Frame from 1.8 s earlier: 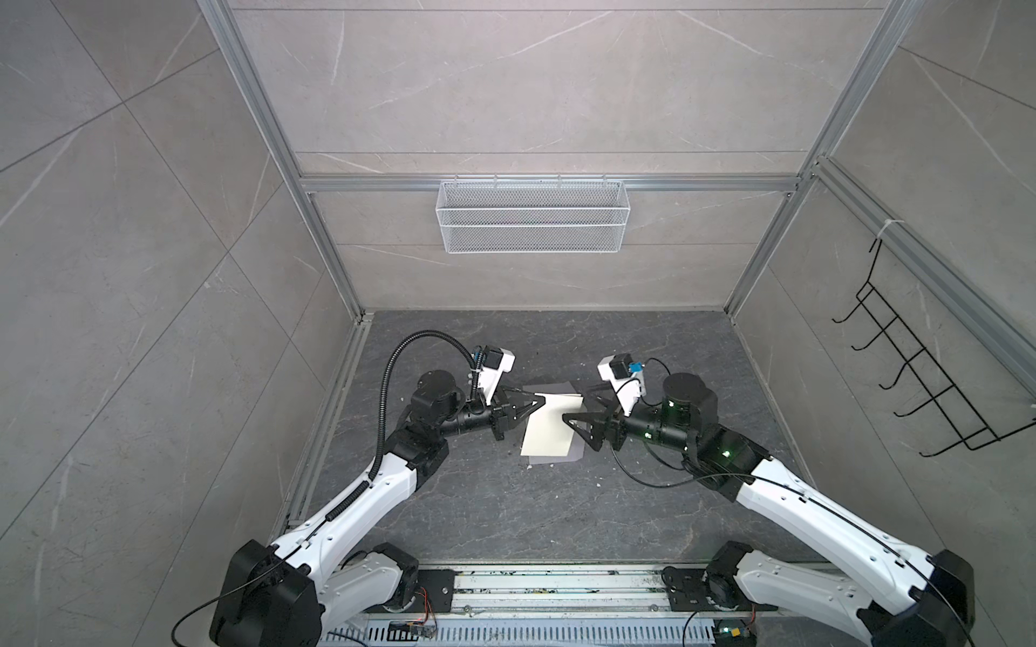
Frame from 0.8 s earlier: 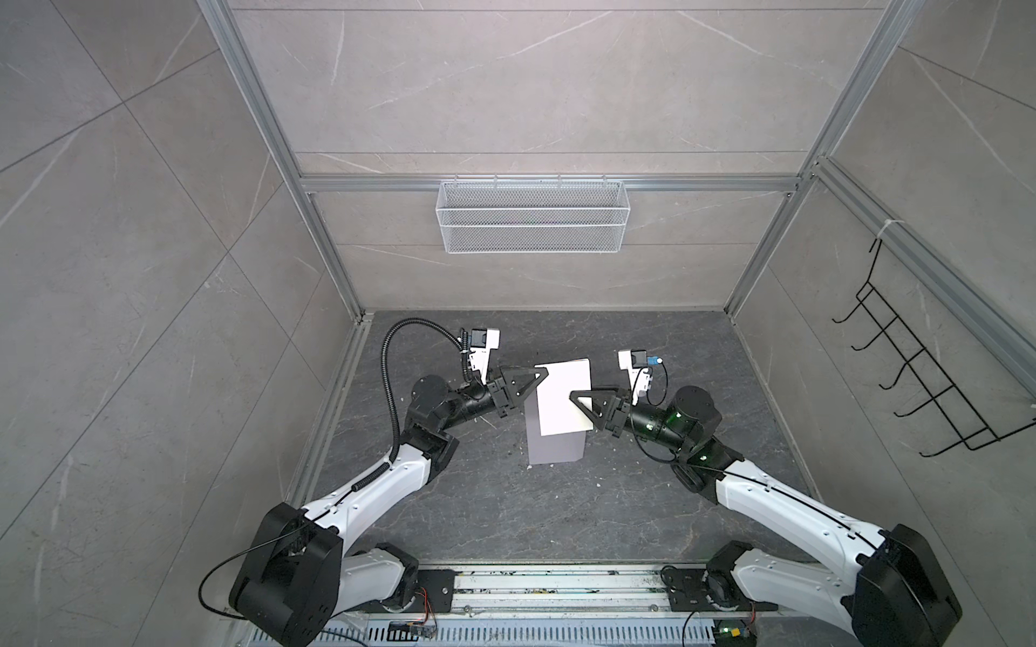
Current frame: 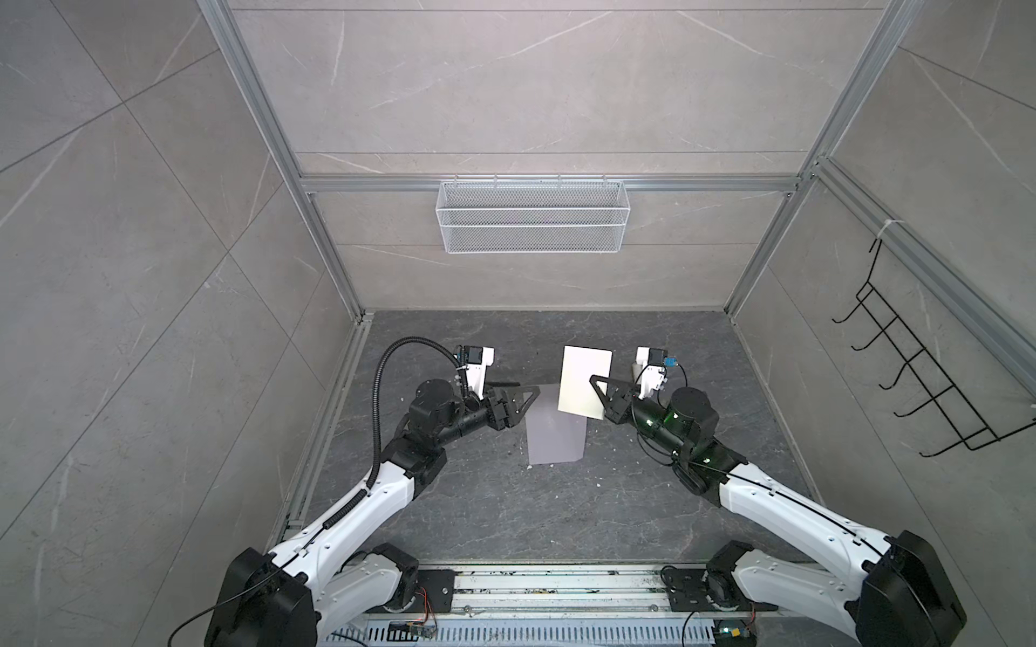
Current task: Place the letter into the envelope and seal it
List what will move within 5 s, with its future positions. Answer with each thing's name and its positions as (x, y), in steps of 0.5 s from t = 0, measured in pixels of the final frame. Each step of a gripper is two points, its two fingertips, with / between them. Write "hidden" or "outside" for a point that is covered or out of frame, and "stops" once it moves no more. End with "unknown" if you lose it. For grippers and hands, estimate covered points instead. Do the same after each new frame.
cream letter paper: (584, 382) (582, 380) (580, 378) (580, 378) (581, 380) (580, 383) (578, 385) (576, 396) (575, 400) (574, 405) (573, 409)
left gripper: (539, 393)/(534, 387) (537, 418)/(532, 412) (538, 440)/(534, 433) (541, 450)/(537, 444) stops
right gripper: (589, 380)/(592, 377) (586, 379)/(589, 376) (583, 377)/(586, 373) (581, 375)/(585, 372) (582, 378)/(585, 375) (583, 382)/(586, 378) (581, 383)/(584, 380) (578, 398)/(581, 393) (575, 404)/(578, 400) (575, 411)/(578, 407) (575, 417)/(578, 412)

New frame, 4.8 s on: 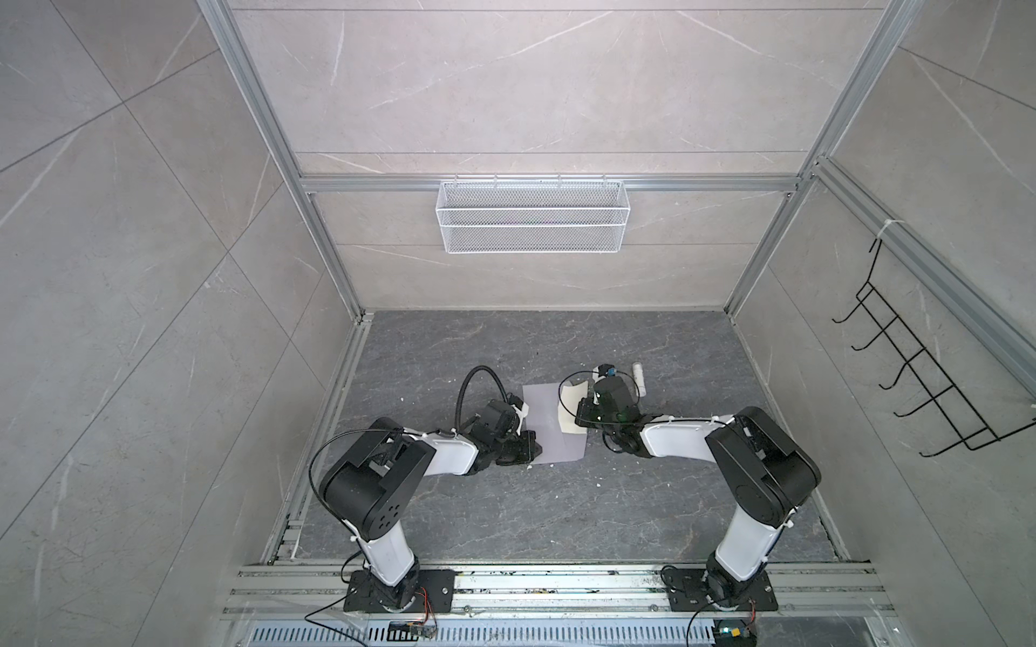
left gripper: (542, 451)/(539, 446) (542, 451)/(539, 446) (542, 445)/(539, 440) (542, 430)/(539, 425) (536, 421)/(534, 417) (541, 421)/(539, 417) stops

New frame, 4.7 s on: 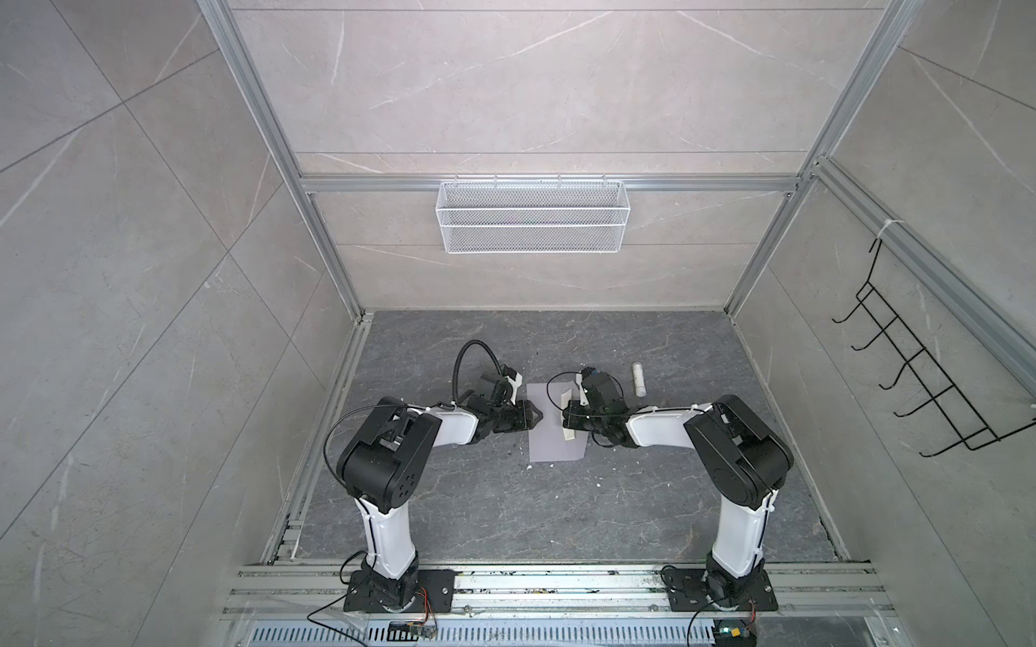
right gripper: (562, 419)/(565, 414) (564, 411)/(566, 407) (565, 406)/(567, 401) (562, 410)/(564, 406) (559, 413)/(561, 410) (557, 414)/(559, 411) (554, 413)/(556, 410) (551, 412)/(553, 409) (549, 412)/(551, 409) (554, 404)/(555, 401) (559, 394)/(561, 390)

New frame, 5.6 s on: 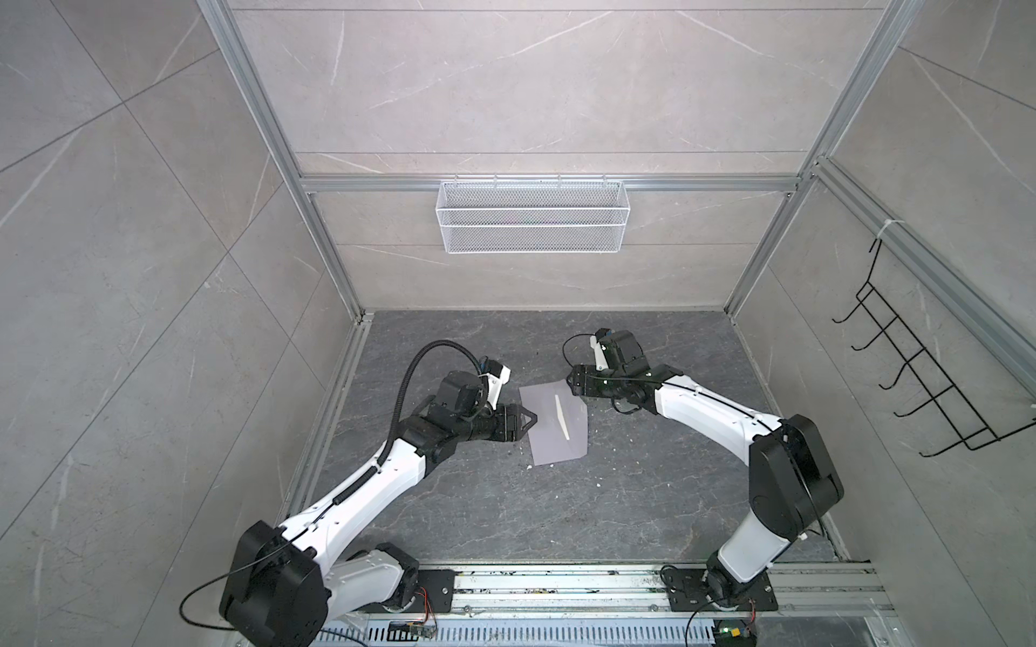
cream letter paper: (550, 419) (550, 419) (549, 419) (554, 412) (563, 400) (571, 388) (563, 400) (565, 400) hidden hidden hidden
grey-lilac envelope: (555, 422) (555, 422) (554, 422) (559, 415) (568, 404) (576, 393) (567, 403) stops
left gripper: (537, 419)/(536, 416) (533, 431)/(532, 427) (521, 432)/(518, 429) (511, 426)/(508, 423) (510, 422)/(506, 418) (508, 417)/(505, 414) (512, 417)/(508, 416) (528, 422)/(524, 419) (576, 428)/(573, 424) (606, 431)/(603, 426) (606, 431)/(603, 426)
right gripper: (567, 382)/(568, 377) (562, 387)/(564, 382) (563, 395)/(565, 391) (572, 399)/(575, 396) (584, 399)/(587, 395) (596, 398)/(599, 395) (581, 409)/(584, 406) (596, 409)/(602, 404) (621, 404)/(629, 390) (639, 404)/(648, 386) (646, 411)/(653, 393)

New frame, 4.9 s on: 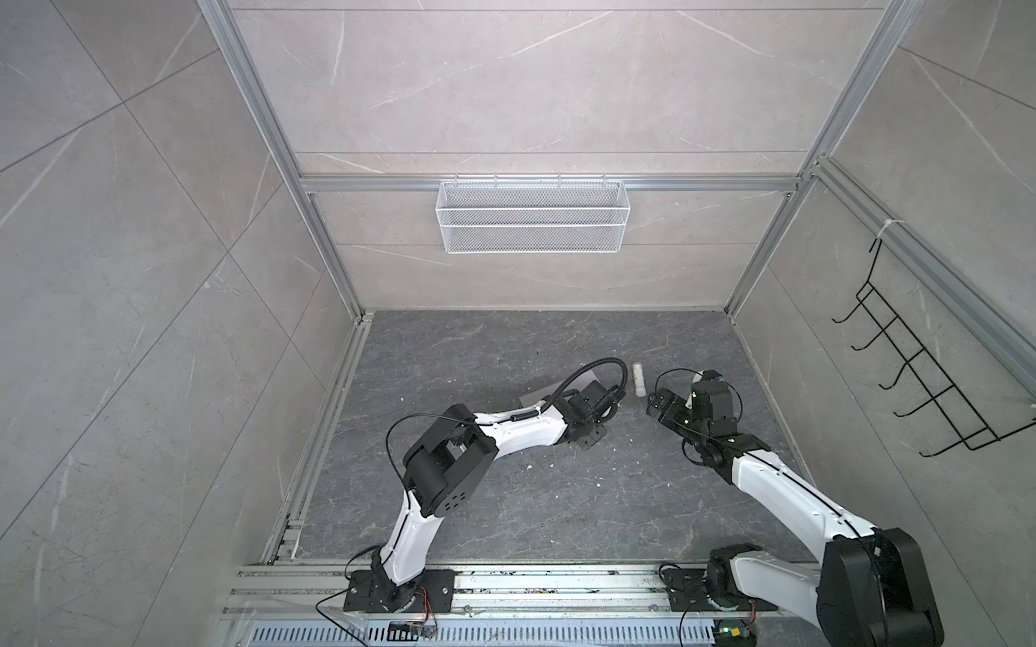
grey-lilac envelope: (567, 403) (567, 401) (580, 414) (562, 426) stops
left gripper: (607, 430)/(604, 425) (604, 434)/(601, 429) (593, 444)/(590, 441) (577, 459)/(573, 456) (571, 472)/(567, 468) (569, 480)/(566, 477) (572, 480)/(569, 477) (574, 480)/(571, 477) (576, 480)/(573, 477) (578, 464)/(575, 460) (576, 449)/(573, 444)
right gripper: (646, 411)/(652, 393) (649, 412)/(654, 394) (650, 412)/(655, 395) (651, 412)/(656, 395) (650, 414)/(655, 396) (649, 416)/(654, 398) (649, 417)/(653, 400) (647, 418)/(650, 400) (644, 419)/(647, 401) (642, 402)/(644, 384) (639, 386)/(642, 370)

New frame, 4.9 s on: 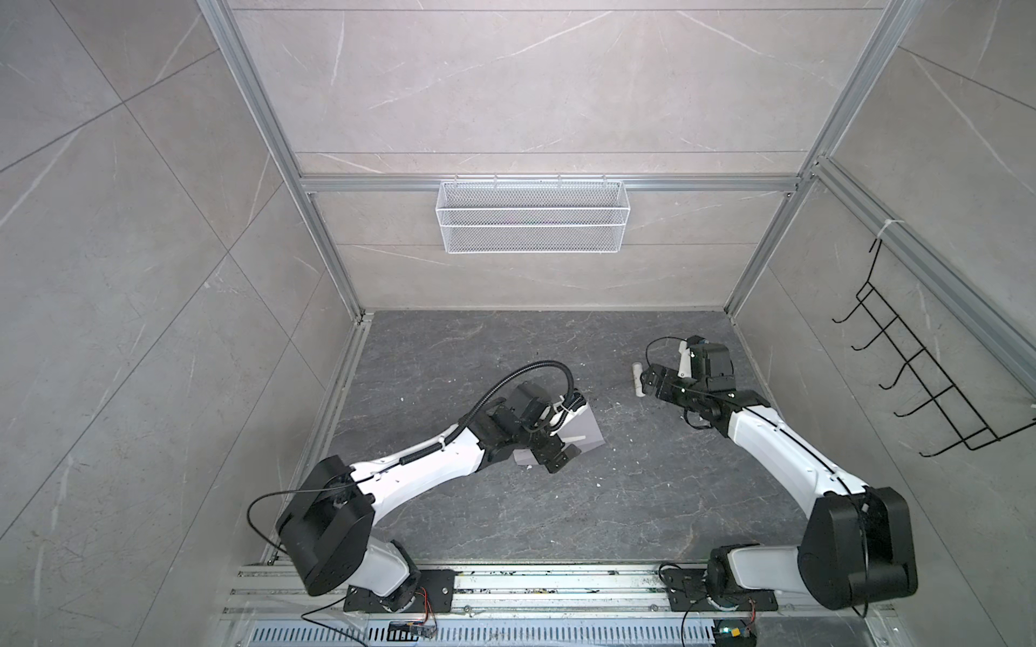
white glue stick: (639, 380) (639, 380) (639, 380) (639, 380) (639, 376) (637, 371) (636, 367) (624, 363) (608, 361) (587, 373) (568, 385)
left gripper: (580, 451)/(576, 446) (564, 440)/(561, 437) (552, 432)/(549, 429) (552, 430)/(549, 429) (551, 428)/(547, 426) (549, 425)/(546, 424) (547, 423)/(544, 421) (559, 424)/(545, 414) (574, 427)/(545, 405) (577, 421)/(553, 402) (578, 414)/(560, 398)
right gripper: (639, 388)/(641, 370) (635, 377)/(645, 369) (631, 369)/(647, 369) (630, 377)/(646, 377) (629, 376)/(644, 375) (629, 373)/(642, 370) (628, 369)/(640, 365) (616, 365)/(625, 360) (600, 361)/(607, 356) (578, 375)/(585, 370) (560, 390)/(565, 383)

